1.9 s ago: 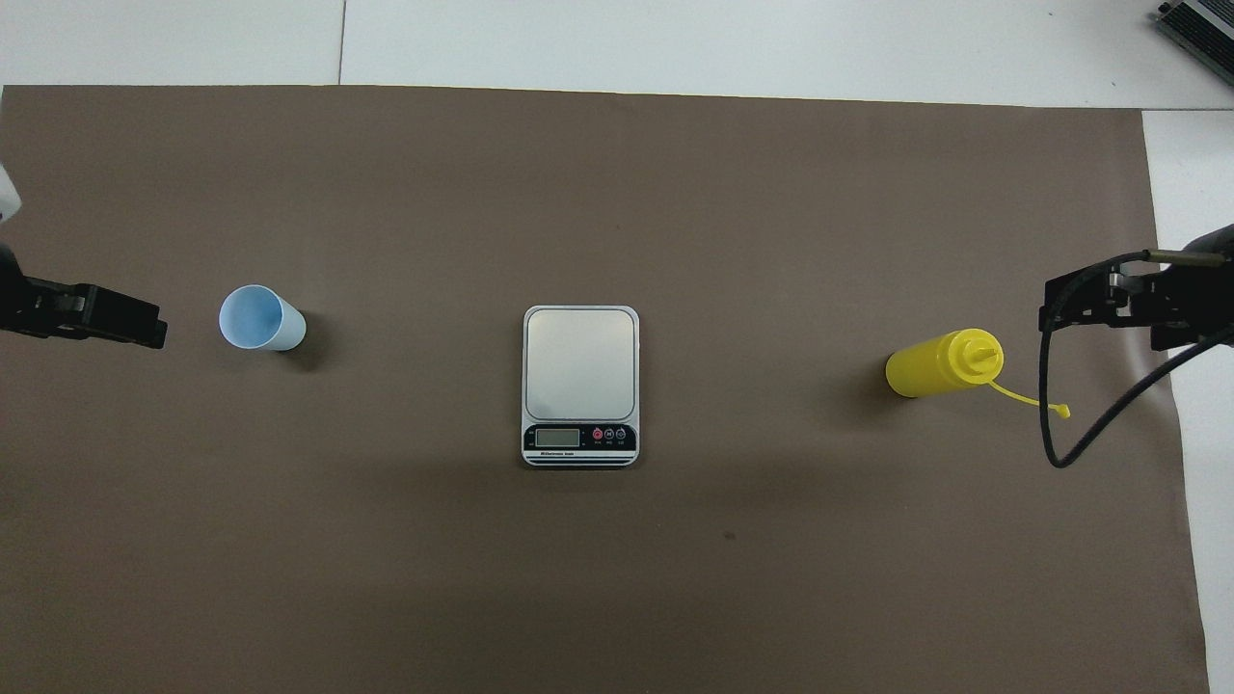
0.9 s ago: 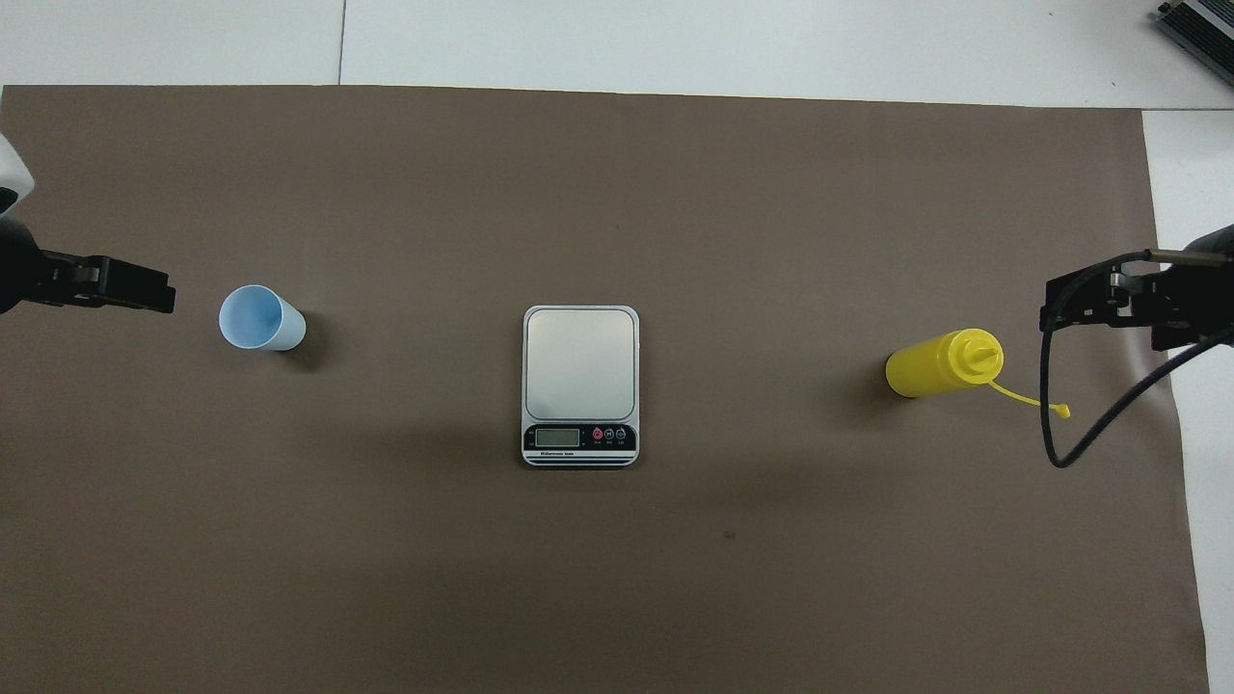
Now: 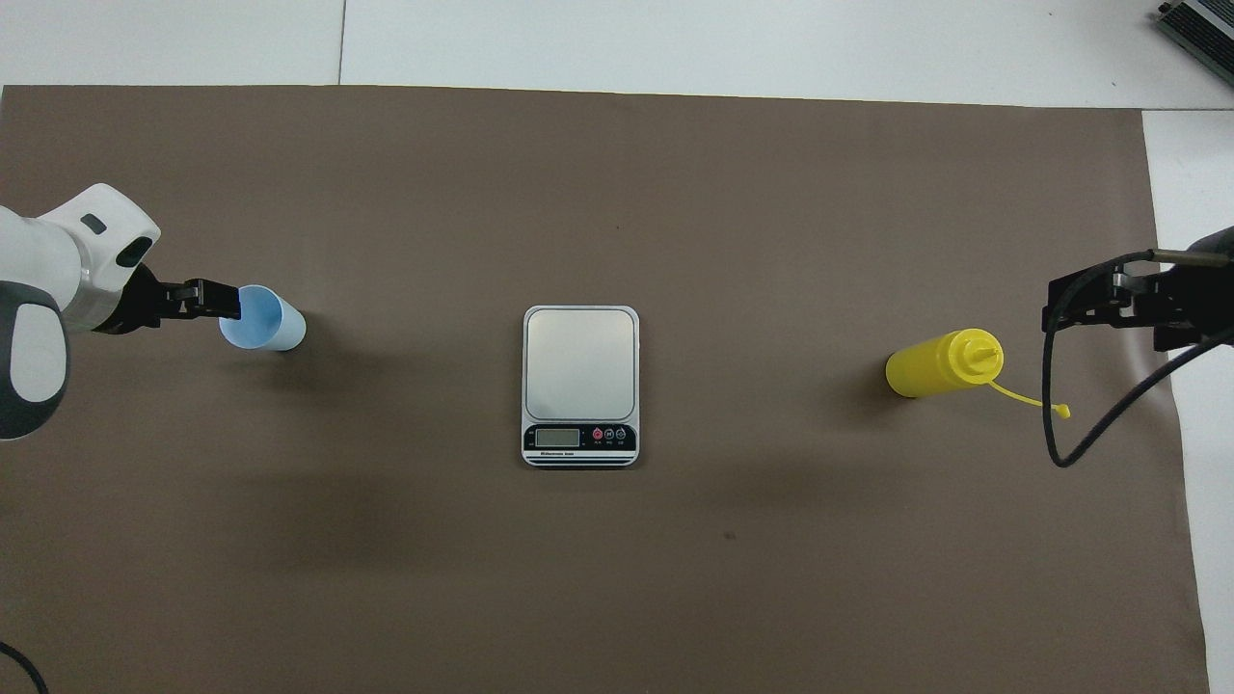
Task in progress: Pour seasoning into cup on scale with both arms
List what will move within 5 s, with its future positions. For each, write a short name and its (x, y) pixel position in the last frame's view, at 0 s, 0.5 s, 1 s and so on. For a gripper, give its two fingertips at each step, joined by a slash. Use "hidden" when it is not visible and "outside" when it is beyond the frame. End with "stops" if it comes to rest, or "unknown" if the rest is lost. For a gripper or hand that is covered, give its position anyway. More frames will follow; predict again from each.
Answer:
light blue cup: (262, 318) (262, 318) (262, 318) (259, 315) (271, 300) (362, 293) (508, 316) (581, 337) stops
robot's left gripper: (224, 305)/(147, 313) (249, 316)/(177, 327) (264, 320)/(196, 331) (239, 326)/(229, 328) (223, 301)/(219, 301) (337, 297)/(333, 297) (501, 322)/(498, 323) (565, 347)/(561, 348) (559, 352)/(556, 353) (562, 351)/(550, 353) (549, 304)/(479, 321)
robot's right gripper: (1158, 336)/(1052, 319) (1157, 335)/(1050, 319) (1156, 337)/(1049, 320) (1154, 348)/(1047, 332) (1156, 376)/(1054, 371) (1185, 387)/(1100, 417) (1163, 406)/(1101, 445) (1091, 416)/(1051, 464) (1032, 389)/(999, 444) (990, 366)/(957, 422) (969, 346)/(934, 400)

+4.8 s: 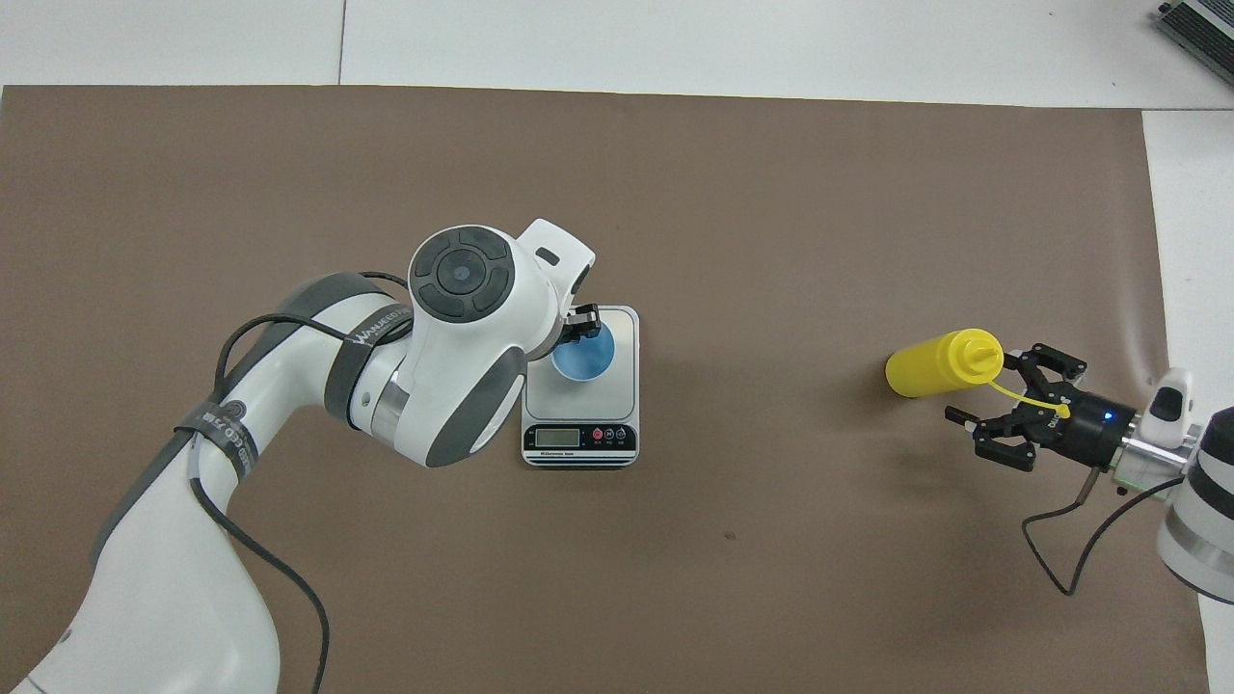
yellow squeeze bottle: (943, 362) (942, 362) (940, 357) (949, 333) (955, 302) (897, 268) (801, 266) (748, 274) (710, 282) (701, 265) (696, 260)
robot's left gripper: (569, 330)/(520, 340) (478, 291)/(397, 306) (348, 294)/(258, 298) (245, 299)/(143, 297) (186, 300)/(79, 299) (175, 344)/(71, 341) (146, 345)/(40, 341) (133, 341)/(22, 333) (120, 341)/(7, 333) stops
robot's right gripper: (980, 352)/(946, 406) (949, 339)/(914, 392) (930, 332)/(906, 367) (926, 303)/(907, 335) (954, 281)/(938, 318) (891, 264)/(871, 298) (816, 250)/(797, 288) (744, 250)/(731, 290) (696, 255)/(696, 296) (671, 241)/(679, 279) (682, 232)/(695, 270)

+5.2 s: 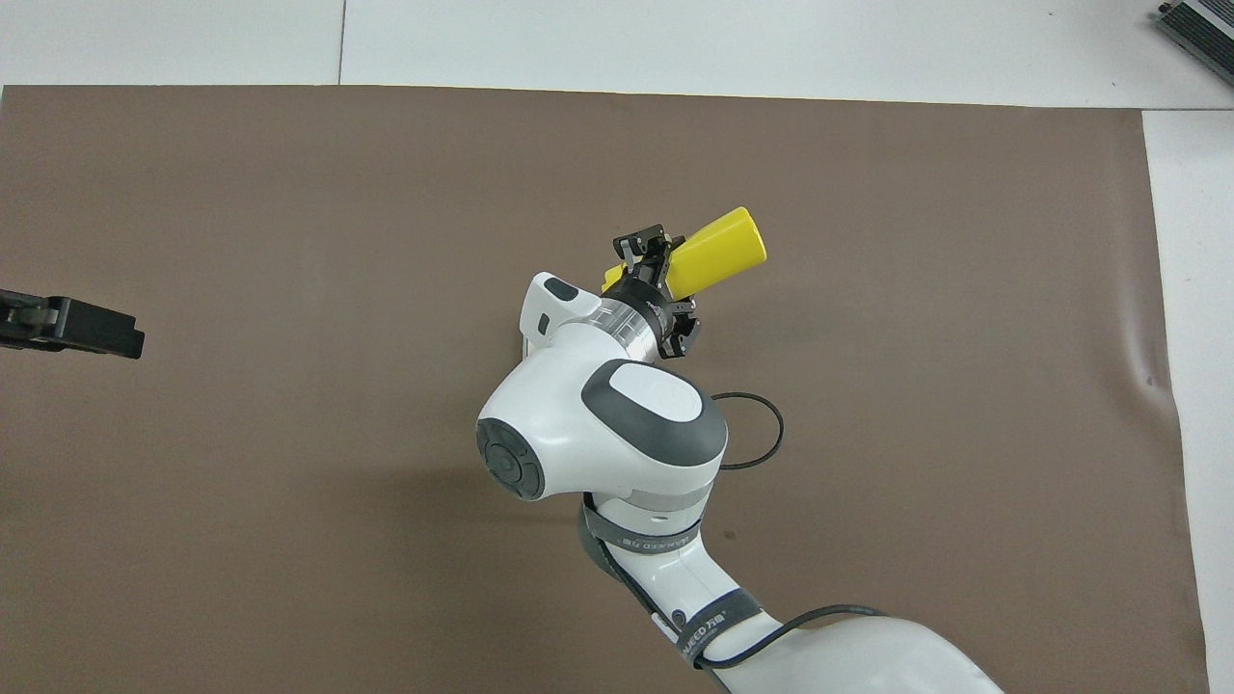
yellow squeeze bottle: (694, 262) (702, 272) (704, 275) (694, 283) (710, 285) (725, 286) (777, 275) (854, 277) (885, 315) (909, 340) (906, 349)
robot's left gripper: (122, 342)/(8, 334) (120, 342)/(6, 335) (122, 346)/(9, 337) (119, 345)/(6, 338) (118, 346)/(4, 338) (106, 345)/outside (106, 345)/outside (106, 345)/outside (87, 327)/outside (97, 323)/outside (101, 324)/outside
robot's right gripper: (676, 236)/(691, 273) (686, 247)/(703, 283) (684, 250)/(703, 286) (674, 258)/(692, 293) (690, 262)/(697, 302) (725, 256)/(718, 298) (783, 259)/(770, 300) (854, 258)/(838, 296) (859, 295)/(842, 329) (900, 315)/(883, 348) (901, 315)/(874, 369)

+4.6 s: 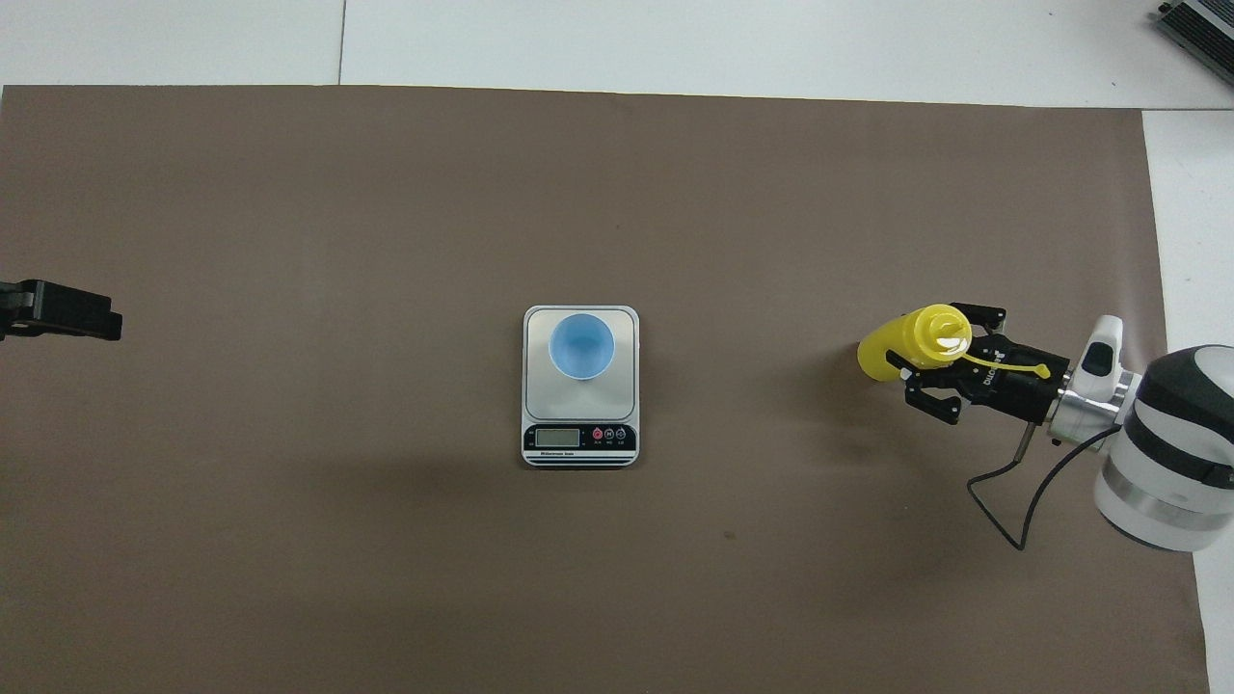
robot's right gripper: (897, 319)/(880, 351) (906, 312)/(876, 373) (921, 314)/(889, 374) (962, 333)/(931, 394) (1027, 350)/(997, 412) (1141, 283)/(1097, 346) (1108, 248)/(1035, 291) (1095, 247)/(1000, 276) (1153, 271)/(1047, 285) (1178, 283)/(1069, 286) (1162, 322)/(1058, 323)

